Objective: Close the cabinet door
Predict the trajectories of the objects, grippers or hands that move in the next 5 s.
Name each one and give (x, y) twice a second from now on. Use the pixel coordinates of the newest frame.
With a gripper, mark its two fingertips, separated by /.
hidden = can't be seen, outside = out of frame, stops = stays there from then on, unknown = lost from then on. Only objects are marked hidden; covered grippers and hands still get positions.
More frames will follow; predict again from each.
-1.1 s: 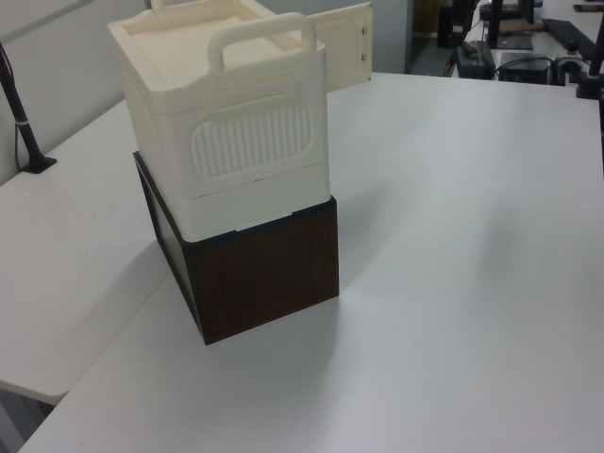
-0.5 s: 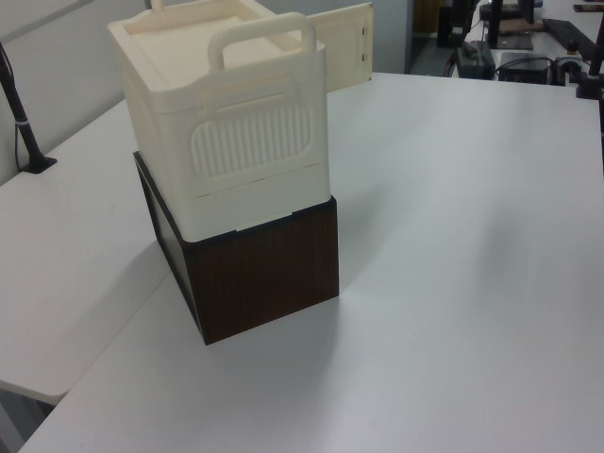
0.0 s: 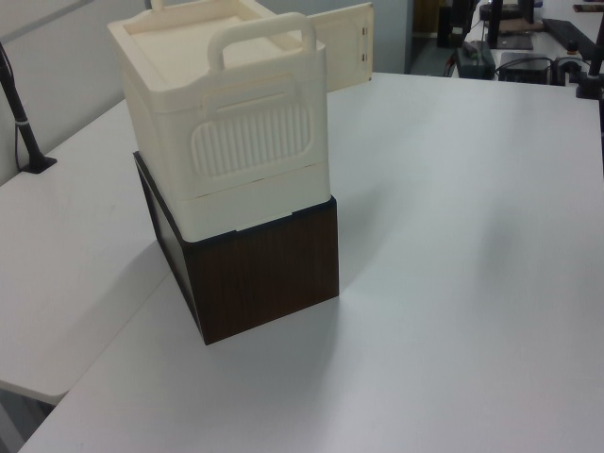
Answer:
cream plastic cabinet door: (322, 53) (322, 53) (322, 53) (322, 53) (322, 53) (322, 53) (324, 54) (330, 60) (329, 73) (314, 86) (303, 93)
gripper: (465, 30)/(457, 44) (458, 27)/(450, 41) (436, 24)/(429, 33) (412, 14)/(412, 14) (379, 2)/(378, 2) (362, 19)/(362, 19) (356, 30)/(356, 30) (383, 48)/(383, 48) (385, 64)/(385, 64) (369, 81)/(369, 81) (312, 104)/(312, 104)

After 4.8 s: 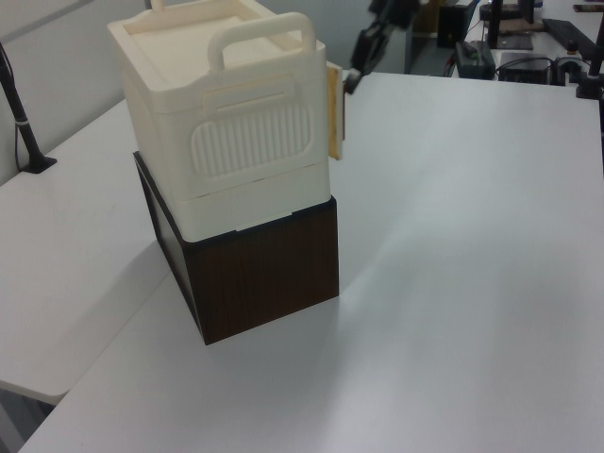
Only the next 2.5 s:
gripper: (341, 93)/(341, 92) (305, 105)/(305, 105) (315, 91)/(314, 91) (412, 65)/(410, 65) (471, 26)/(462, 37) (469, 29)/(458, 40)

